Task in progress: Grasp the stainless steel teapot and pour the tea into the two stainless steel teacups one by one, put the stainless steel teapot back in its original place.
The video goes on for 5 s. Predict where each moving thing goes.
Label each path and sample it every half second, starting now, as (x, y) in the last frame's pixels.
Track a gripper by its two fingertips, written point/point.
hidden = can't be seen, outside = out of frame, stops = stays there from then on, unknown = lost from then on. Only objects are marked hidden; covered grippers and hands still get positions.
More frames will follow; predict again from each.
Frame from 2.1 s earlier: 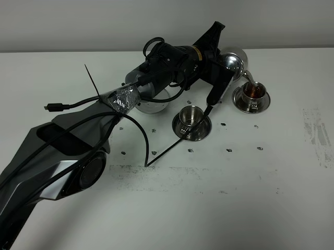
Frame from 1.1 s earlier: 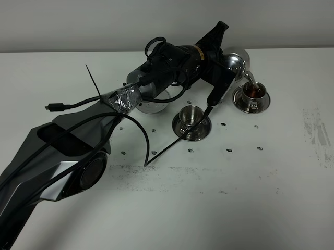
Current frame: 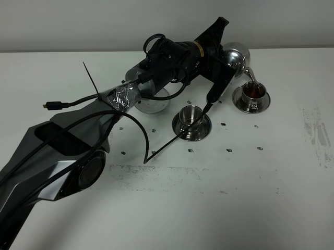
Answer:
stainless steel teapot: (233, 60) (232, 60) (232, 59) (231, 59) (229, 54) (226, 46) (219, 43) (214, 59) (211, 74) (208, 70) (196, 50)
black robot gripper: (220, 51)/(217, 55) (219, 50)/(217, 54) (219, 49)/(216, 53) (218, 49)/(216, 53) (214, 48)/(213, 52) (207, 44)/(207, 49) (199, 48)/(202, 52) (195, 64)/(198, 67) (193, 78)/(197, 82) (189, 75)/(193, 79) (175, 59)/(179, 62)

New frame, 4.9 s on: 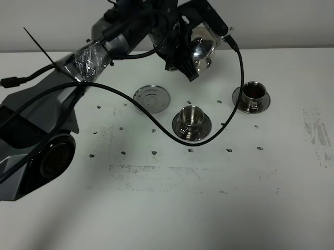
stainless steel teapot: (199, 53) (183, 33) (172, 8) (144, 44) (140, 76) (141, 81) (145, 95) (146, 98) (147, 92) stops
black robot gripper: (178, 61)/(182, 64) (158, 44)/(162, 48) (144, 17)/(149, 20) (117, 57)/(122, 61) (112, 88)/(117, 92) (113, 87)/(116, 91) (117, 95)/(119, 100) (118, 96)/(120, 100) (121, 89)/(122, 94) (123, 85)/(122, 90) (125, 84)/(123, 89)

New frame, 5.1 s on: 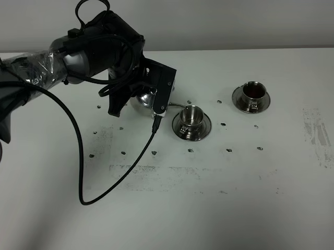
stainless steel teapot: (147, 93) (146, 90) (147, 88) (149, 86) (149, 85) (149, 84) (148, 83) (147, 81) (148, 81) stops
black robot gripper: (125, 84)/(124, 89) (124, 82)/(122, 86) (125, 80)/(123, 85) (127, 77)/(125, 81) (128, 76)/(126, 80) (128, 74)/(126, 79) (128, 73)/(125, 77) (128, 71)/(125, 75) (129, 70)/(126, 75) stops

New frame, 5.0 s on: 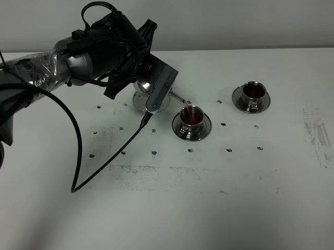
stainless steel teapot: (148, 79) (148, 77) (151, 76) (151, 76) (152, 76) (155, 79) (158, 82) (165, 98) (163, 131) (161, 142) (159, 122)
black robot gripper: (129, 68)/(127, 72) (129, 66)/(126, 70) (133, 65)/(129, 69) (133, 65)/(130, 69) (134, 65)/(131, 69) (134, 72)/(133, 76) (135, 81)/(136, 86) (139, 106)/(143, 109) (137, 142)/(141, 145) (135, 152)/(139, 156) (132, 135)/(137, 139)

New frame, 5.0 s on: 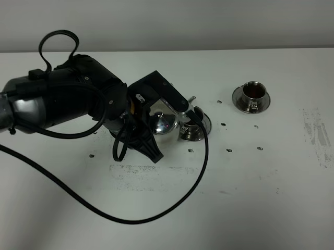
stainless steel teapot: (159, 122) (150, 92) (147, 86) (146, 85) (148, 84) (150, 86) stops
black robot gripper: (132, 135)/(137, 139) (130, 109)/(135, 112) (131, 103)/(135, 105) (132, 102)/(137, 104) (135, 100)/(140, 102) (139, 102)/(143, 104) (139, 104)/(144, 105) (139, 104)/(144, 105) (136, 102)/(148, 106) (133, 101)/(152, 106) (130, 98)/(152, 104)

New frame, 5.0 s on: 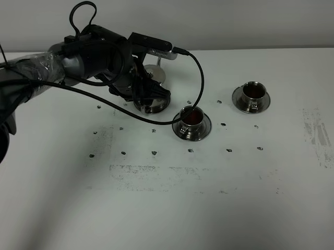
black robot gripper: (130, 98)/(152, 104) (126, 86)/(150, 92) (89, 83)/(117, 89) (29, 91)/(62, 97) outside outside outside outside outside outside outside

